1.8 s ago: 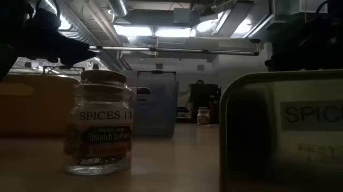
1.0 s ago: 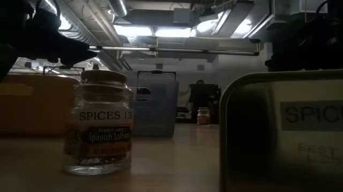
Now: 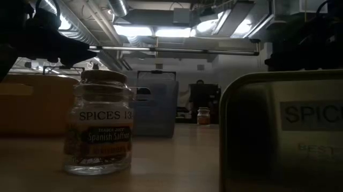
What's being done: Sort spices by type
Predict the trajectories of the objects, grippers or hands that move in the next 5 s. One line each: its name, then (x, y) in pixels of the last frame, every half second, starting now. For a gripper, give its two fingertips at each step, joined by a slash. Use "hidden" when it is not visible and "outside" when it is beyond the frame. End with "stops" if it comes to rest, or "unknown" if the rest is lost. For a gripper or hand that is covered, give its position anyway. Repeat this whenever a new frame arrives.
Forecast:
right gripper: (264, 63)/(271, 56) (263, 63)/(268, 55) (261, 66)/(263, 58) (260, 60)/(262, 47) (256, 63)/(252, 53) (250, 63)/(242, 57) (244, 81)/(234, 76) (247, 96)/(235, 93) (247, 109)/(235, 106) (245, 100)/(234, 97) (243, 92)/(233, 88)

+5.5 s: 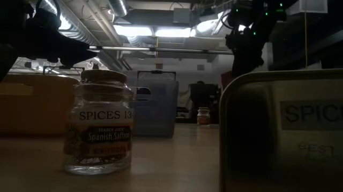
red spice container: (234, 90) (255, 90) (277, 90) (302, 89) (319, 88) hidden hidden hidden hidden hidden hidden
right gripper: (241, 83)/(232, 79) (262, 80)/(250, 76) (283, 77)/(269, 74) (309, 74)/(292, 71) (327, 72)/(309, 69) outside outside outside outside outside outside

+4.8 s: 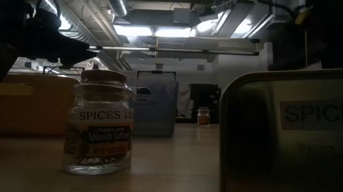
left gripper: (97, 54)/(89, 46) (97, 54)/(89, 46) (96, 42)/(89, 30) (97, 42)/(90, 31) (97, 44)/(90, 33) (97, 44)/(90, 34) (98, 47)/(90, 37) stops
right gripper: outside (332, 91)/(303, 88) (303, 96)/(271, 91) outside outside outside outside outside outside outside (284, 61)/(241, 51)

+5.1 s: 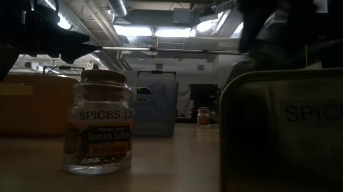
large green-labelled spice bottle: (251, 88) (219, 58) (176, 47) (167, 69) (160, 89) (160, 99) (156, 102) (157, 102) (163, 102) stops
left gripper: (98, 47)/(90, 38) (98, 47)/(90, 38) (98, 47)/(90, 38) (98, 47)/(90, 38) (98, 47)/(90, 38) (98, 47)/(90, 38) (98, 48)/(90, 38) (98, 48)/(90, 38) (98, 48)/(90, 38) (102, 47)/(99, 38) (106, 46)/(109, 38)
right gripper: (284, 61)/(241, 51) (250, 29)/(215, 21) (198, 31)/(178, 19) (184, 57)/(167, 47) (176, 76)/(158, 69) (176, 84)/(158, 77) (169, 82)/(151, 77) (166, 79)/(147, 75) (166, 76)/(143, 71) (175, 59)/(158, 48) (184, 41)/(174, 25)

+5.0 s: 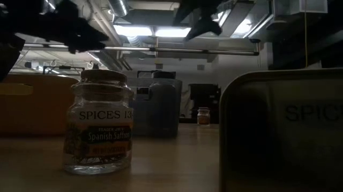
tall dark spice bottle: hidden hidden hidden hidden (136, 80) (134, 59) (132, 76) (137, 98) (139, 103) stops
left gripper: (106, 46)/(109, 38) (114, 69)/(120, 63) (121, 88)/(129, 84) (125, 89)/(132, 85) (131, 73)/(141, 67) (127, 56)/(140, 47) (124, 69)/(139, 60) (128, 84)/(141, 78) (127, 81)/(139, 75) (128, 72)/(137, 67) (129, 63)/(134, 59)
right gripper: (184, 41)/(174, 25) (207, 38)/(196, 27) (225, 36)/(215, 28) (229, 37)/(219, 29) (236, 40)/(227, 35) (230, 50)/(221, 48) (220, 69)/(213, 70) (210, 86)/(202, 87) (210, 106)/(199, 106) (210, 109)/(198, 109) (210, 111)/(196, 111)

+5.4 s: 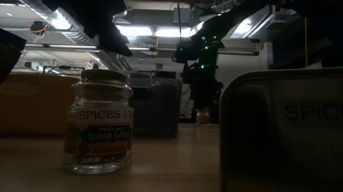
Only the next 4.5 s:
small glass jar with orange label: (203, 116) (196, 116) (196, 116) (197, 116) (195, 116) (192, 116) hidden (140, 74) (126, 56) (120, 52)
left gripper: (130, 56)/(132, 53) (124, 39)/(128, 36) (123, 41)/(126, 38) (122, 42)/(125, 39) (122, 42)/(125, 39) (123, 43)/(126, 40) (126, 48)/(129, 44) (123, 56)/(126, 48) (116, 57)/(120, 50) (111, 56)/(118, 49)
right gripper: (210, 113)/(195, 113) (206, 113)/(190, 112) (206, 113)/(189, 112) (205, 114)/(189, 112) (203, 115)/(189, 114) (194, 115)/(184, 114) (170, 100)/(161, 97) (146, 74)/(136, 67) (133, 60)/(122, 51) (127, 55)/(116, 45)

